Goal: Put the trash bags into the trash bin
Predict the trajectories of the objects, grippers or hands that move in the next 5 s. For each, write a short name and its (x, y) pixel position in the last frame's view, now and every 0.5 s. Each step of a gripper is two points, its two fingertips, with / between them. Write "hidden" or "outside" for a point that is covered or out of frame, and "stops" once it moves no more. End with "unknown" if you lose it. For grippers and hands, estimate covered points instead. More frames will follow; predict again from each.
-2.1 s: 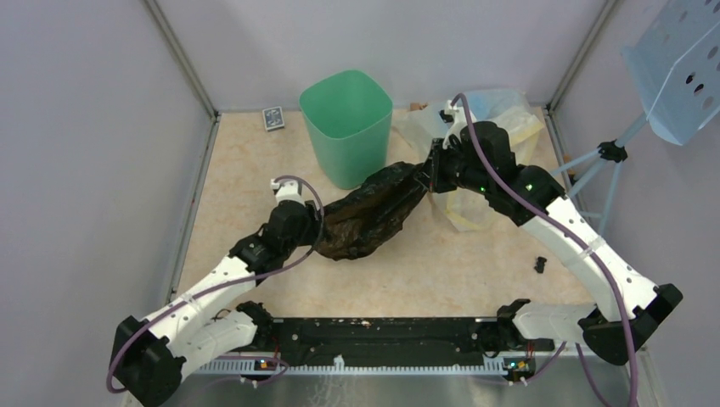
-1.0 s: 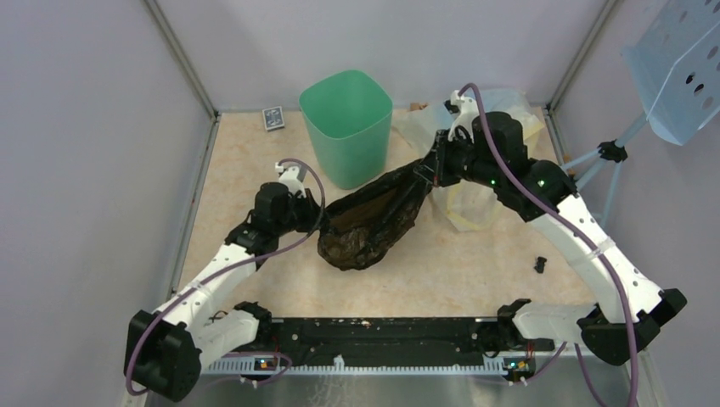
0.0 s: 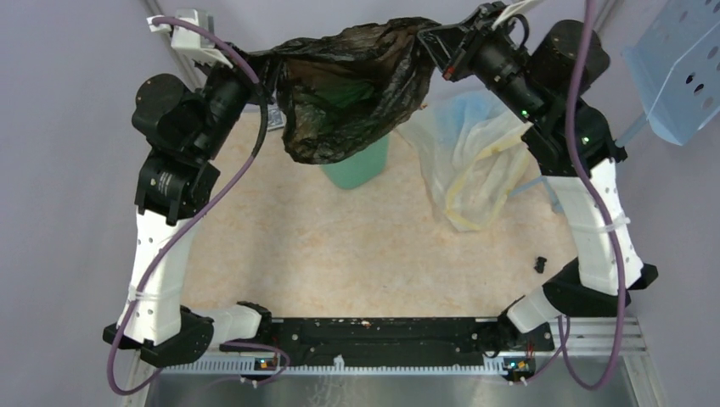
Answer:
black trash bag: (348, 87) (331, 94) (336, 87) (335, 93) (336, 111) (336, 115) (332, 116) (336, 127) (339, 121) (343, 118) (345, 140)
green trash bin: (347, 127) (347, 127) (347, 127) (347, 127) (347, 127) (347, 127) (347, 127) (347, 127) (347, 127) (346, 129) (347, 149)
robot's left gripper: (280, 51)/(280, 51) (291, 53)/(291, 53) (276, 57)/(276, 57) (289, 73)/(289, 73) (289, 72)/(289, 72) (289, 73)/(289, 73) (280, 81)/(280, 81) (285, 106)/(285, 106) (280, 93)/(280, 93) (297, 95)/(297, 95) (315, 124)/(315, 124)
robot's right gripper: (421, 30)/(421, 30) (393, 47)/(393, 47) (404, 43)/(404, 43) (382, 74)/(400, 78) (381, 110)/(399, 118) (394, 117)/(401, 121) (393, 128)/(393, 128) (403, 127)/(403, 127) (413, 95)/(413, 95) (396, 106)/(397, 106) (384, 145)/(385, 145)

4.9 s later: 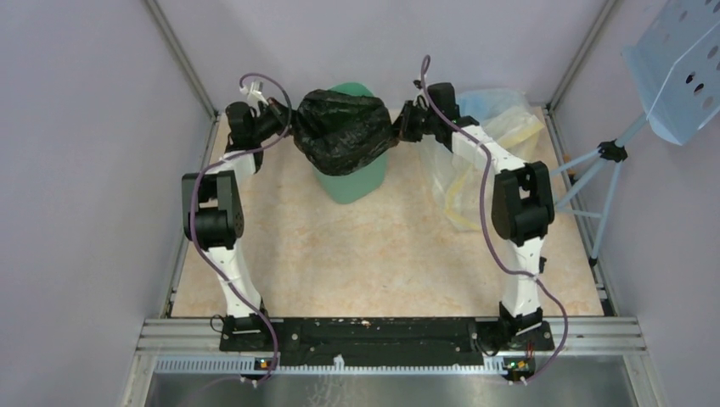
black trash bag: (343, 132) (349, 171) (350, 185) (348, 184) (347, 181) (347, 177) (351, 174) (353, 180) (352, 181) (351, 183) (350, 187)
green trash bin: (345, 141) (351, 179) (352, 192) stops
robot's left gripper: (313, 115)/(313, 115) (318, 138)/(318, 138) (318, 141)/(318, 141) (314, 129)/(314, 129) (312, 121)/(312, 121) (312, 123)/(312, 123) (317, 136)/(317, 136) (320, 158)/(320, 158) (319, 155)/(319, 155) (319, 153)/(319, 153) (319, 162)/(319, 162)
robot's right gripper: (383, 137)/(383, 137) (399, 169)/(404, 170) (394, 140)/(404, 136) (360, 158)/(372, 152) (360, 163)/(362, 162) (381, 138)/(381, 138) (384, 122)/(384, 122) (389, 162)/(389, 162) (418, 140)/(427, 140) (405, 172)/(413, 172) (402, 193)/(402, 193)

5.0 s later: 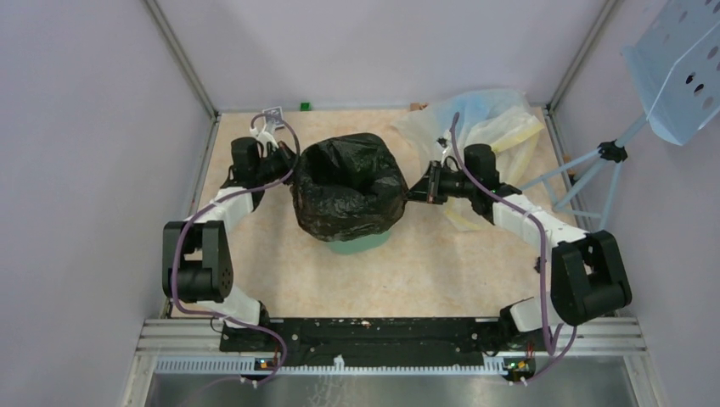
robot's left gripper: (319, 166)/(319, 166) (318, 168)/(318, 168) (257, 171)/(280, 153) (286, 214)/(298, 200) (305, 219)/(306, 218) (308, 231)/(308, 231) (309, 233)/(309, 233) (309, 233)/(309, 233) (300, 229)/(310, 220) (295, 227)/(305, 218) (289, 218)/(301, 210)
robot's right gripper: (403, 197)/(403, 197) (409, 195)/(409, 195) (414, 180)/(429, 178) (396, 163)/(407, 157) (358, 177)/(358, 177) (352, 199)/(352, 199) (358, 217)/(358, 217) (364, 226)/(364, 226) (367, 234)/(367, 234) (362, 216)/(363, 216) (353, 198)/(360, 193)

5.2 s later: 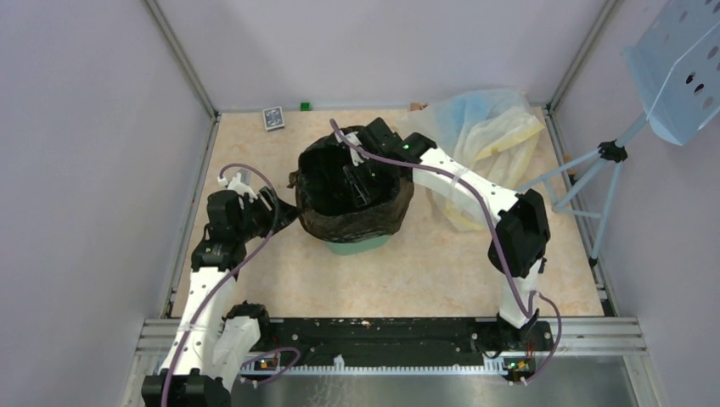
green trash bin: (353, 190) (360, 191) (361, 191) (361, 191) (361, 191) (360, 191) (357, 192) (348, 197) (345, 201) stops
robot's left gripper: (288, 218)/(300, 210) (292, 221)/(304, 213) (300, 217)/(309, 211) (291, 210)/(300, 203) (296, 194)/(305, 186) (308, 189)/(310, 186) (307, 192)/(311, 188) (310, 173)/(315, 168) (338, 143)/(342, 138) (308, 142)/(319, 131) (280, 171)/(298, 157)
robot's right gripper: (358, 204)/(363, 200) (354, 196)/(366, 190) (373, 144)/(384, 140) (404, 135)/(411, 137) (401, 160)/(403, 161) (400, 171)/(400, 171) (399, 185)/(399, 185) (395, 195)/(397, 195) (392, 221)/(395, 220) (409, 187)/(418, 188) (399, 197)/(402, 199)

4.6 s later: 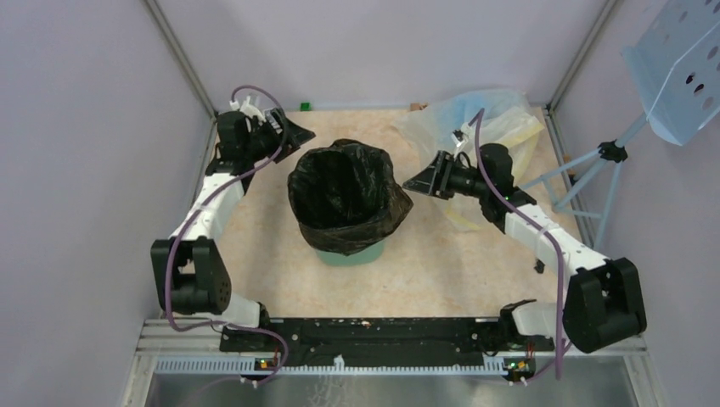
robot's left gripper: (299, 145)/(313, 134) (280, 179)/(298, 166) (286, 203)/(303, 189) (292, 200)/(306, 186) (287, 192)/(304, 178) (264, 186)/(287, 173) (274, 190)/(296, 181) (281, 190)/(301, 181) (286, 185)/(304, 177) (286, 180)/(304, 171) (284, 163)/(300, 154)
robot's right gripper: (404, 184)/(412, 186) (397, 206)/(397, 206) (389, 219)/(389, 219) (386, 228)/(386, 228) (394, 221)/(404, 222) (397, 180)/(397, 180) (346, 215)/(346, 215) (358, 231)/(358, 231) (365, 239)/(365, 239) (366, 242)/(366, 242) (361, 224)/(361, 223)

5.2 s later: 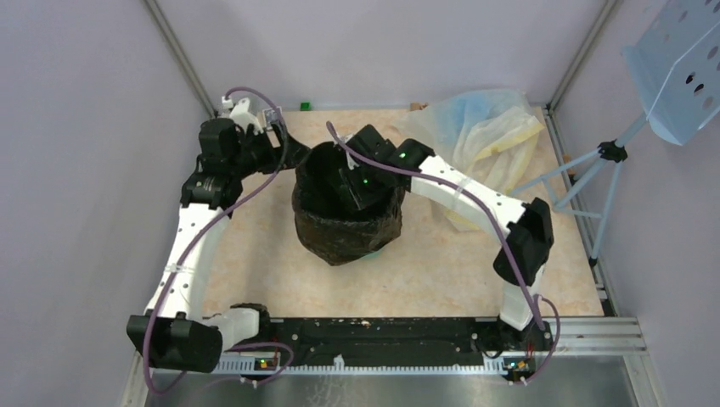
black trash bag: (348, 201) (347, 201) (348, 191) (357, 163) (366, 142) stops
green trash bin: (349, 200) (348, 199) (349, 190) (358, 163) (366, 143) stops
robot's left gripper: (286, 154)/(309, 150) (292, 154)/(316, 155) (311, 155)/(311, 155) (321, 122)/(321, 122) (320, 113)/(348, 112) (270, 156)/(303, 151) (281, 202)/(310, 200) (273, 198)/(303, 197) (260, 201)/(287, 200) (269, 196)/(297, 199) (269, 196)/(297, 199)
robot's right gripper: (354, 206)/(362, 203) (381, 175)/(410, 162) (406, 169)/(437, 161) (411, 205)/(439, 196) (415, 224)/(443, 213) (456, 187)/(484, 191) (484, 200)/(514, 204) (489, 209)/(518, 214) (492, 192)/(522, 199) stops

